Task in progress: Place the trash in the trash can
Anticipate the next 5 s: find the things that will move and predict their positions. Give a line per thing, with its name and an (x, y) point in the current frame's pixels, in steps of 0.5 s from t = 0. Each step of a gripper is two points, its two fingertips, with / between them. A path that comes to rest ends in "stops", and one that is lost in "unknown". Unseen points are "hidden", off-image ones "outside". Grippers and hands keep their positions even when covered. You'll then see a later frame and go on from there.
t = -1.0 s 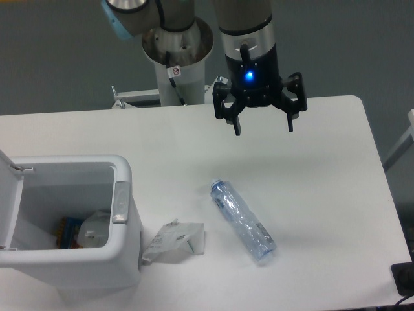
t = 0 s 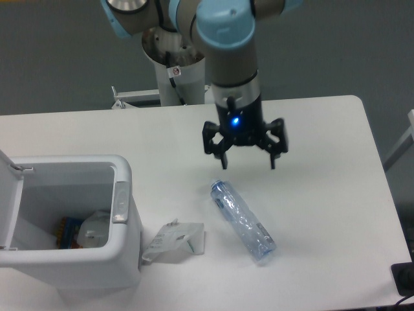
crumpled white wrapper: (176, 240) (176, 240) (176, 240) (179, 244) (198, 262) (214, 258) (107, 212) (81, 218) (85, 230) (88, 233) (88, 233)
gripper: (275, 162)/(230, 163) (218, 213)/(184, 197) (211, 230)/(180, 212) (196, 239)/(192, 237) (198, 239)/(198, 239) (221, 227)/(221, 227) (121, 172)/(121, 172) (88, 176)/(48, 161) (158, 174)/(102, 162) (260, 218)/(221, 228) (285, 233)/(253, 246)

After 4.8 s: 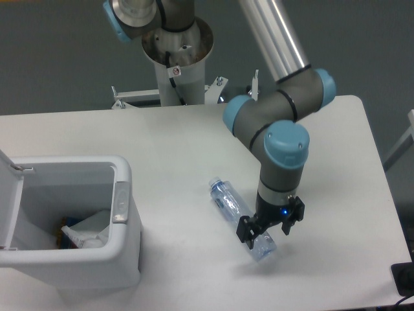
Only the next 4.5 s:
clear plastic bottle: (243, 221) (243, 221) (247, 217) (250, 214) (250, 214) (261, 222) (253, 222) (152, 212) (87, 211) (86, 217)
gripper: (282, 228)/(248, 240) (284, 238)/(253, 250) (276, 241)/(253, 250) (277, 241)/(254, 250) (275, 242)/(256, 249) (291, 246)/(268, 254) (292, 247)/(260, 252) (206, 222)/(163, 218) (69, 236)/(28, 225) (88, 232)/(22, 213)

